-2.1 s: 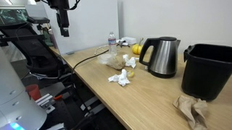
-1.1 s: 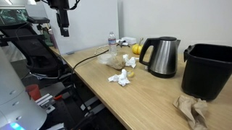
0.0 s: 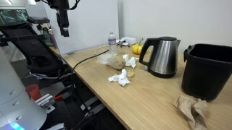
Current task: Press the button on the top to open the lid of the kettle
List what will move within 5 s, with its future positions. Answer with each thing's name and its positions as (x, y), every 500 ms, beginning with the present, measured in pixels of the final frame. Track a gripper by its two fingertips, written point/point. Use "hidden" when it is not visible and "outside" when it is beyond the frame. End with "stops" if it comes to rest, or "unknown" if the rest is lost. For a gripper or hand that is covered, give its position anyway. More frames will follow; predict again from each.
gripper: (67, 37)/(64, 35) (67, 37)/(64, 35) (67, 37)/(64, 35) (67, 37)/(64, 35) (67, 37)/(64, 35) (76, 33)/(72, 33) (88, 31)/(83, 31) (90, 30)/(84, 30) (112, 18)/(106, 19) (133, 12)/(126, 14) (133, 12)/(125, 14)

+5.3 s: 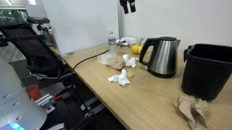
gripper: (134, 11)/(127, 13) (148, 14)/(143, 15) (160, 17)/(159, 17) (169, 18)/(169, 18) (166, 21)/(166, 21) (164, 26)/(164, 26) (163, 30)/(163, 30) (165, 32)/(165, 32) (168, 34)/(168, 34) (168, 35)/(168, 35) (168, 37)/(168, 37)

